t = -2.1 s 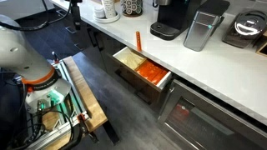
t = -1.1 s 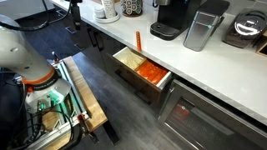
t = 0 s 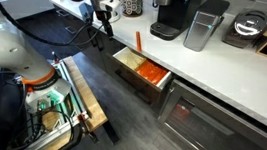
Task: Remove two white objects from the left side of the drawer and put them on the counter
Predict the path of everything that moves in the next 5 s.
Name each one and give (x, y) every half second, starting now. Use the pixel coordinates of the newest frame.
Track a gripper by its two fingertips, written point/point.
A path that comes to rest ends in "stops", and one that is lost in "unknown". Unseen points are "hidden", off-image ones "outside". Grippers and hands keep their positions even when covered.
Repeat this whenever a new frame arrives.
gripper: (111, 40)/(107, 32) (116, 44)/(111, 35) (117, 45)/(112, 36) (120, 54)/(118, 43) (124, 58)/(122, 47) (128, 63)/(128, 52) (132, 65)/(132, 56) (134, 66)/(134, 59) (135, 66)/(136, 61) (136, 65)/(136, 64) (138, 64)/(138, 63)

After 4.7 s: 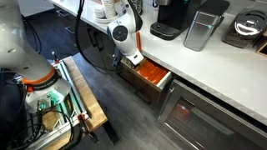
gripper: (137, 65)/(137, 64) (138, 65)/(138, 62) (135, 68)/(138, 60) (135, 68)/(138, 61) (132, 70)/(135, 63) (133, 68)/(134, 66) (133, 68)/(135, 65) (134, 66)/(135, 65) (135, 65)/(135, 64) (133, 67)/(134, 64) (132, 68)/(135, 62)

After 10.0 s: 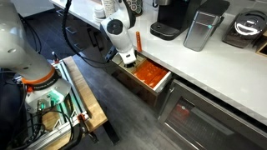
gripper: (133, 66)/(134, 64) (130, 68)/(133, 61) (132, 65)/(132, 65) (132, 65)/(133, 64) (132, 62)/(133, 60) (126, 65)/(129, 57) (128, 65)/(130, 60) (129, 64)/(130, 63) (129, 65)/(130, 63) (129, 68)/(132, 60) (130, 67)/(131, 64)

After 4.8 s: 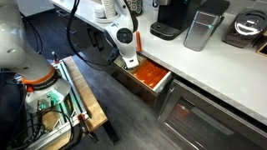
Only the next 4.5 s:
thin white wrapped stick: hidden hidden hidden (131, 61) (133, 57) (137, 51) (141, 46) (145, 43) stops
gripper: (129, 67)/(132, 63) (131, 66)/(131, 65) (131, 65)/(131, 64) (132, 61)/(132, 60) (134, 55)/(134, 54) (134, 41)/(134, 40) (142, 36)/(142, 34) (146, 43)/(148, 40) (147, 44)/(151, 33) (138, 40)/(140, 27)

